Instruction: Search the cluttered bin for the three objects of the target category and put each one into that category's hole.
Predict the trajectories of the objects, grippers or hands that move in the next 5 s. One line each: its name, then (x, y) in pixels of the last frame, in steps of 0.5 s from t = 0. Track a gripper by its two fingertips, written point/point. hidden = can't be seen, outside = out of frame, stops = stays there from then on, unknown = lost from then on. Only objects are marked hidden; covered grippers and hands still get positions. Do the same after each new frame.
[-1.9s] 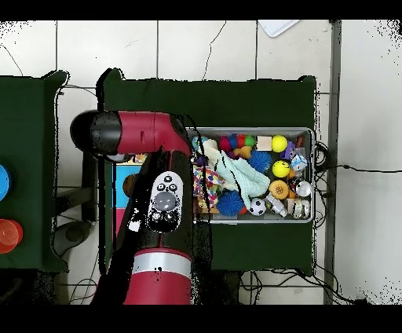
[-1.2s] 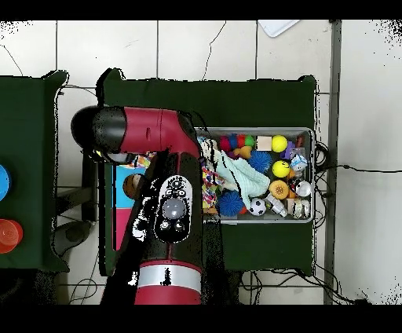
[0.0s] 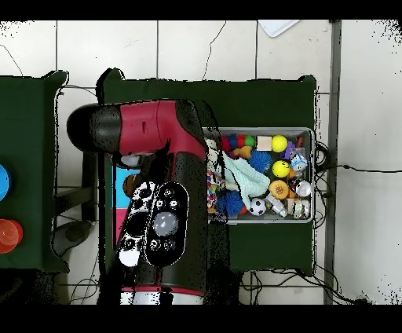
polka-dot cloth: (165, 143) (172, 141) (176, 139) (179, 135) (180, 124) (179, 112) (176, 102) (171, 100) (170, 106) (175, 117) (170, 119)
gripper: (168, 148)/(168, 148) (163, 147)/(163, 147) (164, 147)/(164, 147) (168, 142)/(168, 142) (170, 129)/(170, 129) (169, 115)/(169, 115) (167, 105)/(167, 105) (155, 96)/(155, 96) (161, 108)/(161, 108) (167, 119)/(167, 119) (161, 121)/(161, 121)

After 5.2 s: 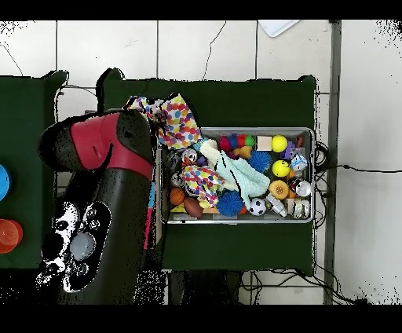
polka-dot cloth: (167, 120) (160, 123) (153, 126) (149, 129) (149, 133) (153, 140) (157, 146) (161, 150) (165, 153) (164, 151) (160, 147)
gripper: (158, 122)/(158, 122) (150, 125)/(150, 125) (143, 128)/(143, 128) (139, 132)/(139, 132) (141, 136)/(141, 136) (146, 143)/(146, 143) (149, 147)/(149, 147) (156, 153)/(156, 153) (160, 156)/(160, 156) (159, 152)/(159, 152) (156, 148)/(156, 148)

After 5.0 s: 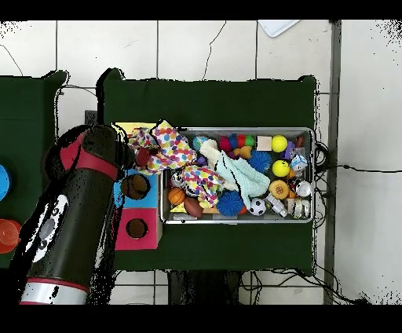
polka-dot cloth: (160, 147) (151, 142) (146, 140) (139, 139) (138, 139) (137, 140) stops
gripper: (156, 148)/(156, 148) (148, 144)/(148, 144) (143, 142)/(143, 142) (143, 137)/(143, 137) stops

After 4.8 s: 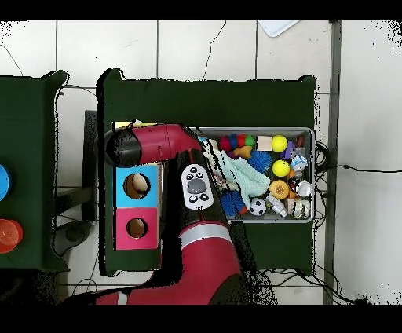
gripper: (141, 136)/(143, 136) (140, 136)/(142, 136) (140, 136)/(142, 137) (140, 136)/(142, 137) (139, 139)/(142, 139) (137, 141)/(143, 143) (132, 138)/(146, 142) (133, 136)/(147, 140) (162, 138)/(162, 138) (187, 124)/(187, 124) (185, 114)/(185, 114)

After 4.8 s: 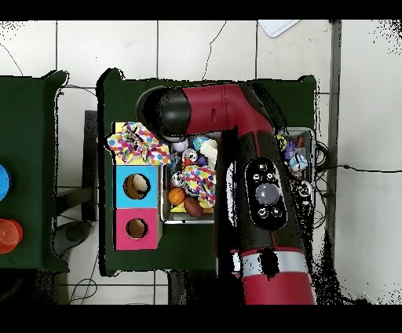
polka-dot cloth: (137, 145) (137, 145) (137, 145) (137, 145) (137, 145) (137, 145) (137, 145) (135, 148) (130, 151) (126, 150) (125, 148)
gripper: (187, 115)/(187, 115) (176, 119)/(176, 119) (161, 129)/(161, 129) (150, 138)/(150, 138) (148, 144)/(148, 144) (147, 142)/(147, 142) (147, 141)/(147, 141) (143, 145)/(143, 145) (126, 154)/(126, 154) (119, 148)/(119, 148) (119, 143)/(119, 143)

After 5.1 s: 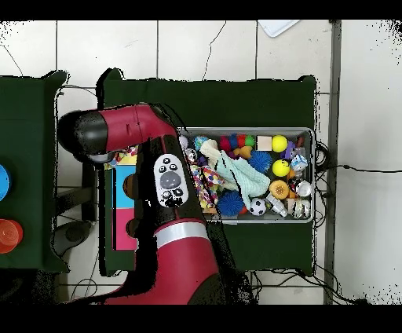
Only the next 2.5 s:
polka-dot cloth: (125, 147) (126, 146) (134, 144) (140, 143) stops
gripper: (119, 141)/(119, 141) (125, 142)/(125, 142) (143, 139)/(143, 139) (155, 135)/(155, 135) (155, 134)/(155, 134) (151, 138)/(151, 138)

